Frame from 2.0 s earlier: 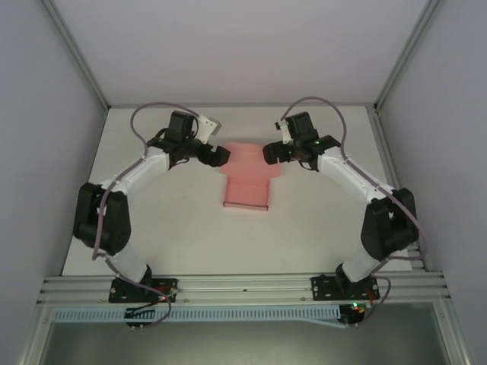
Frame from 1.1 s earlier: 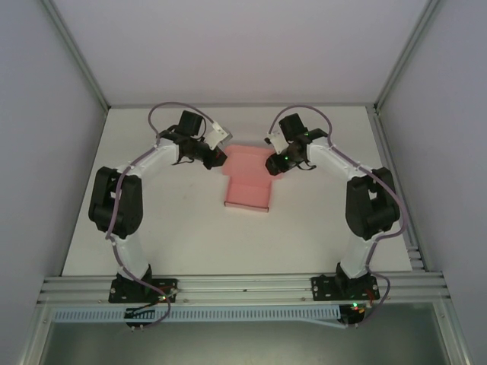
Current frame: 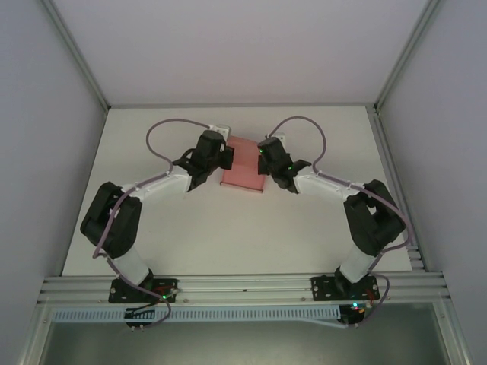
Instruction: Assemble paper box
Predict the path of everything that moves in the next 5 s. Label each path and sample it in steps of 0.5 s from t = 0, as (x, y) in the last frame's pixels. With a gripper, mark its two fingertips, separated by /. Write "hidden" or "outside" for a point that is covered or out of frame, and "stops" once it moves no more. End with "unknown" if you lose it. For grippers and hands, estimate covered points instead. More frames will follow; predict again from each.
pink paper box: (245, 165) (245, 172) (244, 180) (246, 190) (245, 196) (242, 198) (240, 200) (237, 202) (235, 204) (234, 207) (234, 209)
robot's left gripper: (228, 147)/(228, 147) (227, 156)/(227, 156) (226, 169)/(226, 169) (228, 183)/(228, 183) (222, 200)/(235, 204) (195, 190)/(222, 191) (192, 175)/(216, 169) (213, 186)/(230, 182) (215, 191)/(226, 188) (216, 194)/(224, 191) (218, 194)/(221, 194)
robot's right gripper: (267, 157)/(268, 157) (265, 162)/(266, 162) (265, 170)/(265, 170) (268, 180)/(268, 180) (267, 187)/(268, 187) (266, 190)/(266, 190) (264, 193)/(264, 192) (260, 202)/(263, 201) (254, 206)/(264, 201) (253, 220)/(273, 209) (265, 216)/(290, 208)

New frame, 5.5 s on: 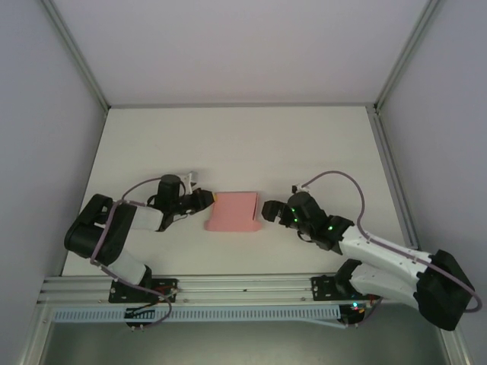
pink paper box: (234, 211) (232, 211) (237, 207) (251, 202) (253, 206) (253, 206) (249, 204) (245, 202) (242, 204) stops
robot's left gripper: (214, 196)/(215, 196) (213, 196)/(214, 196) (208, 192)/(216, 188) (219, 170)/(238, 190) (232, 193)/(246, 219) (237, 199)/(248, 223) (240, 201)/(245, 213) (232, 205)/(235, 217) (228, 204)/(230, 214) stops
robot's right gripper: (266, 206)/(289, 211) (239, 202)/(255, 208) (241, 198)/(248, 202) (262, 192)/(267, 201) (264, 195)/(270, 205) (262, 194)/(267, 205) (264, 190)/(274, 207) (292, 168)/(313, 176) (272, 194)/(288, 179) (260, 197)/(267, 186) (260, 194)/(260, 193)

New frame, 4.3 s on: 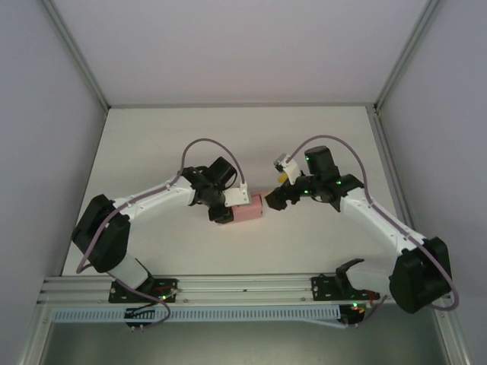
robot's left gripper: (228, 205)/(230, 215) (229, 205)/(231, 216) (230, 204)/(232, 214) (230, 203)/(232, 214) (230, 201)/(233, 213) (231, 199)/(234, 212) (231, 199)/(234, 212) (231, 193)/(238, 212) (202, 176)/(224, 191) (203, 192)/(216, 200) (209, 198)/(211, 199)
robot's right gripper: (264, 196)/(277, 180) (261, 194)/(263, 190) (261, 194)/(261, 193) (260, 193)/(260, 193) (262, 194)/(262, 194) (265, 196)/(265, 196) (262, 195)/(262, 195) (262, 196)/(262, 196) (260, 194)/(261, 194) stops

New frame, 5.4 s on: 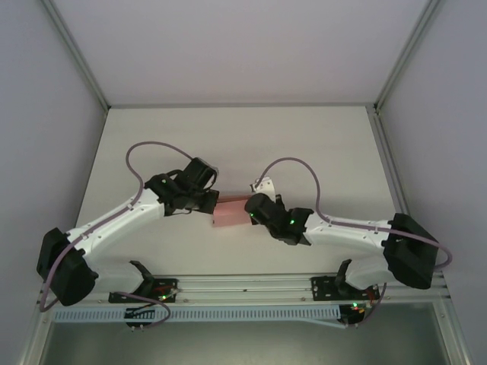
pink paper box: (234, 211) (234, 212) (235, 214) (238, 216) (240, 219) (242, 220) (241, 221) (239, 221) (237, 221) stops
robot's left gripper: (210, 199)/(210, 199) (210, 201)/(210, 201) (211, 202)/(211, 202) (214, 210)/(214, 210) (215, 210)/(215, 210) (216, 212)/(216, 212) (206, 217)/(223, 221) (189, 207)/(216, 206) (202, 217)/(215, 216) (209, 218)/(213, 218) (210, 217)/(211, 217)
robot's right gripper: (257, 199)/(258, 199) (257, 203)/(258, 203) (258, 204)/(258, 204) (260, 206)/(260, 206) (250, 210)/(273, 205) (261, 198)/(281, 200) (263, 206)/(276, 209) (260, 206)/(273, 210) (260, 206)/(272, 209) (259, 210)/(267, 208) (257, 213)/(259, 211)

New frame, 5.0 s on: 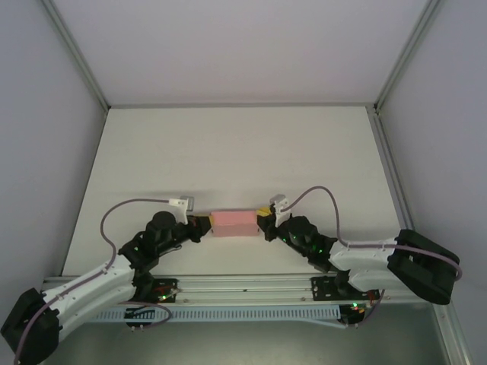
pink paper box: (235, 224) (235, 225) (235, 225) (235, 225) (234, 221) (239, 206) (245, 192) (250, 177) stops
robot's left gripper: (210, 217)/(211, 217) (200, 214)/(214, 214) (169, 182)/(195, 175) (156, 177)/(181, 168) (156, 177)/(181, 169) (155, 177)/(180, 169) (154, 177)/(179, 169) (152, 177)/(178, 169) (142, 164)/(169, 156) (128, 176)/(156, 171) (124, 175)/(151, 169)
robot's right gripper: (257, 213)/(259, 211) (250, 214)/(265, 205) (232, 226)/(243, 199) (235, 233)/(234, 206) (235, 226)/(233, 215) (242, 189)/(242, 175) (248, 178)/(249, 167) (249, 196)/(249, 170) (251, 168)/(265, 140) (326, 173)/(354, 174) (328, 170)/(354, 174)

